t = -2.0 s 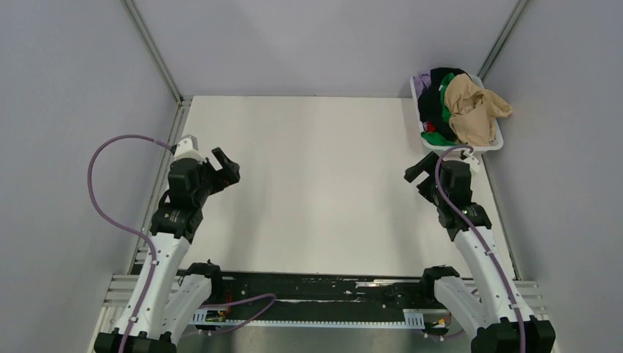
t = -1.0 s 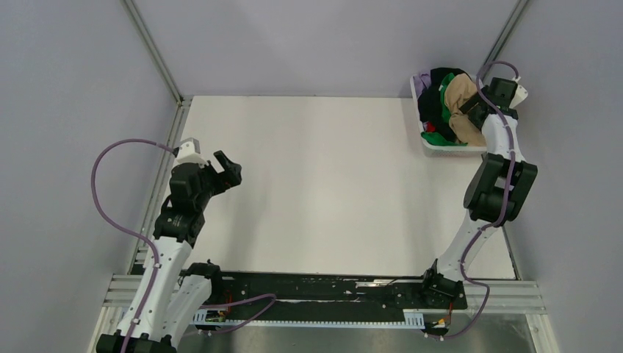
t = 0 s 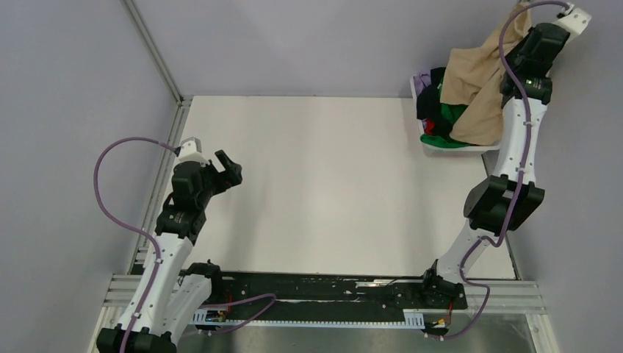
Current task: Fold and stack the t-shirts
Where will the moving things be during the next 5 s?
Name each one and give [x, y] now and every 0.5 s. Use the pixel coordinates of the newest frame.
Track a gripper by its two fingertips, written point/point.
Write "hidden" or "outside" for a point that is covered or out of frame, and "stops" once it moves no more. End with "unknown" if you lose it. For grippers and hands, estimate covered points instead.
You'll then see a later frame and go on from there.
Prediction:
tan t-shirt: [484, 82] [487, 51] [340, 101] [319, 191] [320, 201] [320, 201] [320, 201] [322, 201] [325, 200] [324, 195] [305, 162]
robot's left gripper: [214, 175]/[239, 166] [214, 175]/[239, 166] [215, 175]/[239, 166] [213, 183]/[237, 172] [248, 192]/[270, 185] [277, 243]/[300, 242] [287, 239]/[305, 238] [289, 234]/[289, 234] [281, 223]/[281, 223] [269, 211]/[269, 211] [219, 130]/[219, 130]
robot's right gripper: [525, 50]/[525, 51] outside [369, 57]/[370, 57] [338, 145]/[345, 146] [371, 147]/[398, 157] [357, 176]/[382, 178] [356, 175]/[380, 177] [355, 178]/[378, 178] [350, 175]/[365, 175] [365, 161]/[366, 161] [401, 101]/[402, 101]

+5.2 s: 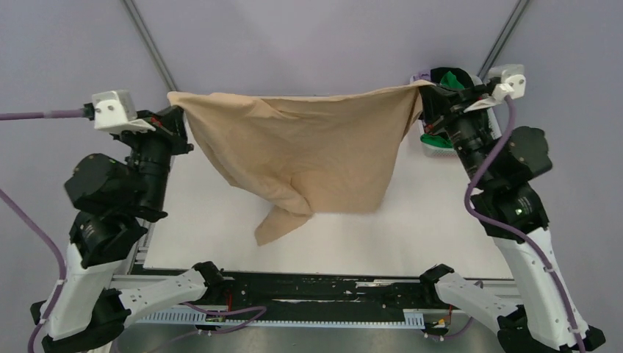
tan t-shirt: [298, 151] [290, 171] [308, 191] [320, 197] [320, 199] [320, 197] [319, 196] [311, 179] [311, 174] stops
robot's left gripper: [184, 103]/[184, 103] [102, 80]/[102, 80] [142, 19]/[142, 19] [230, 96]/[250, 100] [232, 103]/[259, 102] [254, 181]/[277, 174] [255, 182]/[277, 172] [249, 159]/[268, 146] [246, 153]/[266, 141] [257, 183]/[284, 178] [242, 258]/[267, 254]
robot's right gripper: [422, 82]/[423, 82] [468, 100]/[469, 99] [456, 57]/[457, 57] [398, 130]/[418, 132] [385, 123]/[413, 128] [362, 180]/[388, 184] [360, 185]/[385, 191] [352, 162]/[376, 169] [355, 154]/[379, 162] [385, 172]/[408, 186] [393, 173]/[416, 188]

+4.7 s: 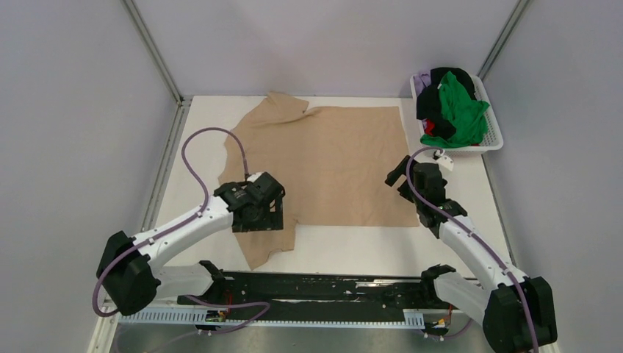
tan t-shirt: [311, 172] [311, 172] [311, 172] [311, 172] [311, 172] [311, 172] [311, 173] [310, 177] [311, 174] [315, 167] [315, 160]
robot's left gripper: [248, 228]/[277, 226] [241, 270]/[262, 265] [255, 269]/[264, 267] [261, 264]/[261, 264] [259, 259]/[259, 259] [259, 263]/[259, 263] [256, 263]/[256, 263] [255, 274]/[255, 274] [277, 231]/[277, 231] [270, 178]/[270, 178] [264, 156]/[264, 156]
robot's right gripper: [390, 175]/[413, 190] [393, 175]/[416, 190] [394, 175]/[417, 191] [395, 178]/[418, 195] [397, 206]/[418, 227] [405, 220]/[419, 235] [413, 220]/[415, 222] [411, 226]/[412, 226] [406, 219]/[407, 220] [405, 195]/[406, 196] [411, 180]/[411, 181]

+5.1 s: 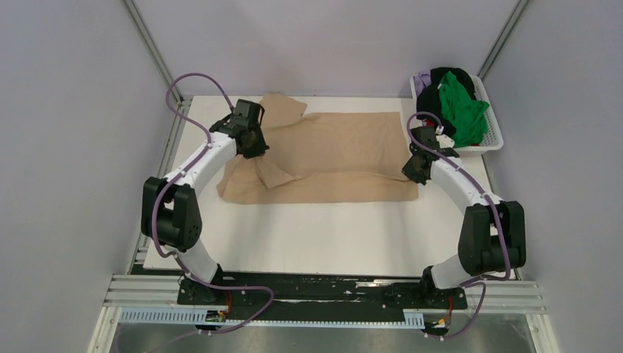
tan t-shirt: [314, 158] [314, 157] [314, 156] [315, 163] [315, 182] [312, 192] stops
robot's left gripper: [262, 153]/[262, 153] [259, 149]/[262, 148] [250, 159]/[273, 150] [256, 183]/[278, 173] [245, 222]/[267, 209] [243, 242]/[264, 228] [248, 228]/[269, 215] [258, 227]/[275, 218] [263, 222]/[274, 217] [268, 219]/[273, 218] [277, 204]/[277, 204]
robot's right gripper: [411, 177]/[411, 177] [408, 170]/[413, 173] [379, 161]/[403, 175] [358, 177]/[381, 186] [358, 215]/[382, 225] [368, 229]/[394, 240] [376, 208]/[402, 219] [378, 204]/[404, 215] stops

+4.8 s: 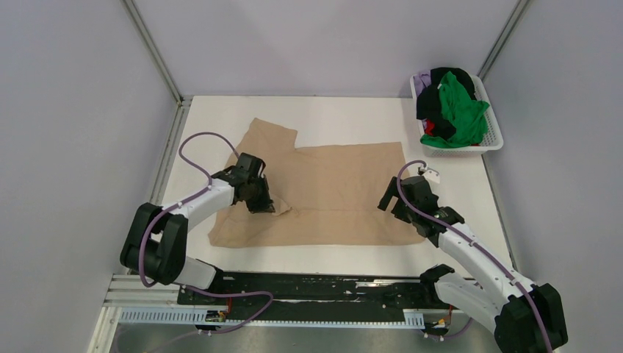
robot's left gripper: [274, 210]/[274, 210] [288, 193]/[289, 193] [280, 168]/[304, 165] [258, 120]/[279, 113] [253, 118]/[273, 113] [258, 120]/[275, 118] [266, 124]/[274, 125] [271, 127]/[271, 127] [275, 129]/[275, 129] [281, 128]/[281, 128] [283, 130]/[283, 130]
robot's right gripper: [382, 202]/[408, 213] [382, 201]/[409, 213] [386, 200]/[412, 213] [380, 188]/[407, 199] [381, 190]/[408, 200] [381, 191]/[408, 200] [381, 191]/[408, 200] [383, 184]/[410, 194] [381, 134]/[406, 145] [379, 136]/[402, 144] [389, 142]/[400, 145]

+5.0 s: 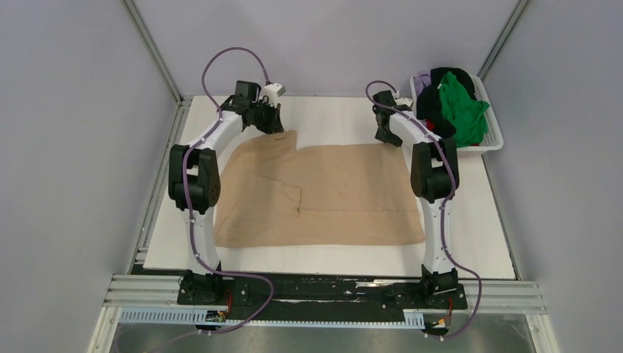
tan t-shirt: [314, 195] [315, 196] [316, 198] [319, 203] [318, 209] [318, 211] [318, 212] [318, 212] [318, 209] [319, 194] [330, 181]
robot's left gripper: [283, 130]/[283, 130] [284, 134]/[284, 134] [283, 142]/[283, 142] [276, 162]/[276, 162] [269, 174]/[269, 174] [264, 183]/[264, 183] [259, 186]/[269, 194] [258, 169]/[280, 172] [258, 208]/[278, 196] [270, 164]/[285, 146] [315, 115]/[323, 100]
robot's right gripper: [389, 142]/[400, 145] [396, 147]/[397, 147] [398, 149]/[399, 150] [401, 163]/[402, 163] [405, 172]/[405, 173] [406, 189]/[407, 189] [402, 198]/[417, 204] [393, 185]/[420, 199] [366, 180]/[391, 192] [357, 188]/[380, 199] [313, 233]/[336, 232]

